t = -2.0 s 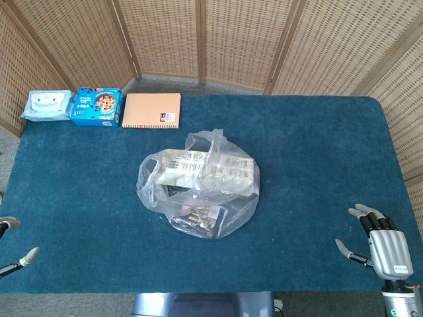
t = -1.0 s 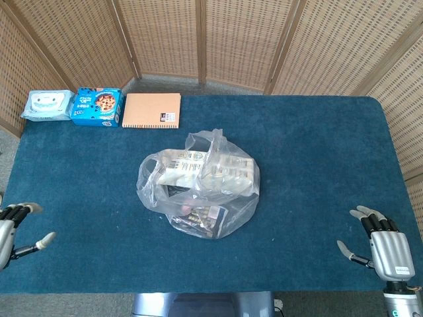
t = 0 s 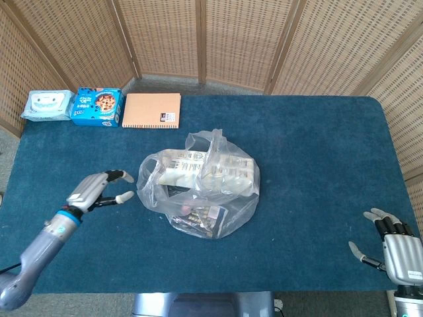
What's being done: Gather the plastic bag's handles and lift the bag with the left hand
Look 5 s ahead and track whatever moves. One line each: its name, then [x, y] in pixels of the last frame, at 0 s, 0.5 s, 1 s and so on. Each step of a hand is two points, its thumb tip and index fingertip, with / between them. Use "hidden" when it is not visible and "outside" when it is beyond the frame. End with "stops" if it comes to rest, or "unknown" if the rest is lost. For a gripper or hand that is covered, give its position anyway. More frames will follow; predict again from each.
left hand: [133, 193]/[133, 181] [167, 189]/[163, 172] [180, 172]/[180, 165] [162, 147]/[187, 159] [120, 140]/[158, 148] [115, 141]/[157, 149] [122, 150]/[161, 160] [127, 164]/[165, 176] [128, 180]/[166, 195] [135, 189]/[172, 205] [158, 199]/[191, 218]
right hand: [349, 242]/[364, 214] [354, 243]/[369, 215] [360, 244]/[376, 216] [362, 246]/[379, 218] [353, 242]/[368, 213] [349, 239]/[364, 211] [334, 228]/[349, 195] [317, 208]/[329, 175] [307, 198]/[319, 166] [297, 187]/[308, 154] [283, 182]/[292, 148]

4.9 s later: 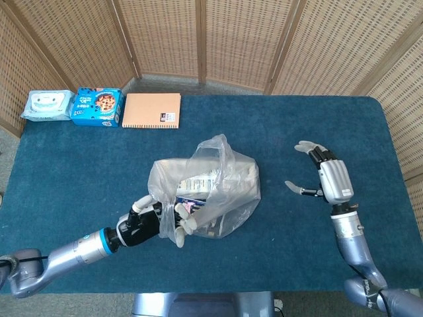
left hand: [153, 197]/[187, 216] [177, 205]/[208, 228] [187, 203]/[217, 224] [170, 199]/[204, 221] [163, 198]/[199, 221] [165, 200]/[201, 223] [166, 202]/[202, 226] [165, 202]/[201, 225] [164, 200]/[199, 223] [164, 198]/[199, 221] [166, 197]/[201, 218]
right hand: [286, 182]/[295, 147] [272, 183]/[280, 149] [264, 185]/[271, 151] [260, 183]/[266, 149] [248, 182]/[252, 147] [236, 181]/[237, 145] [230, 176]/[232, 137] [231, 167]/[233, 134] [239, 157]/[243, 132] [250, 157]/[256, 145] [247, 162]/[250, 129]

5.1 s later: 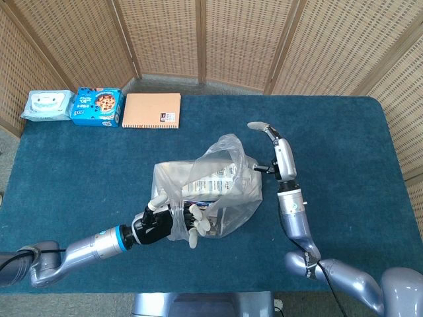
left hand: [167, 196]/[201, 218] [167, 192]/[201, 214] [163, 190]/[197, 211] [150, 183]/[186, 200] [138, 177]/[177, 191] [128, 169]/[168, 180] [124, 160]/[163, 168] [134, 156]/[172, 164] [154, 160]/[189, 168] [166, 161]/[199, 170] [176, 162]/[207, 172]
right hand: [245, 163]/[248, 125] [245, 163]/[242, 145] [258, 155]/[254, 142] [268, 156]/[265, 142] [273, 157]/[270, 144] [276, 160]/[272, 146] [273, 163]/[270, 148] [264, 166]/[259, 150] [255, 172]/[250, 153] [245, 171]/[237, 154] [232, 168]/[223, 155]

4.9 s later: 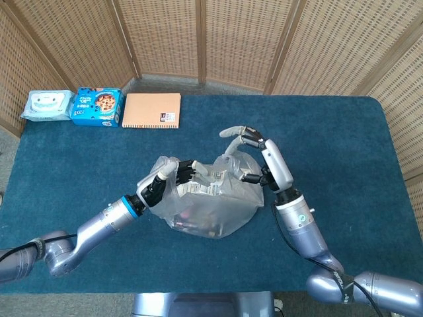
clear plastic bag of groceries: [207, 193] [206, 193] [206, 193] [206, 194] [206, 195] [205, 194] [206, 193] [206, 192] [206, 189] [204, 186] [202, 178]
left hand: [176, 163]/[207, 173] [176, 159]/[207, 168] [180, 161]/[210, 166] [188, 168]/[216, 169] [197, 172]/[221, 175] [200, 172]/[223, 181] [193, 165]/[219, 179] [179, 155]/[210, 171] [165, 143]/[200, 161] [158, 129]/[189, 152] [161, 108]/[182, 137]
right hand: [233, 168]/[225, 155] [226, 168]/[219, 155] [219, 168]/[212, 155] [214, 168]/[206, 155] [210, 165]/[202, 155] [210, 164]/[203, 150] [216, 159]/[210, 133] [227, 150]/[225, 119] [243, 147]/[245, 117] [266, 154]/[268, 126] [284, 162]/[286, 141]

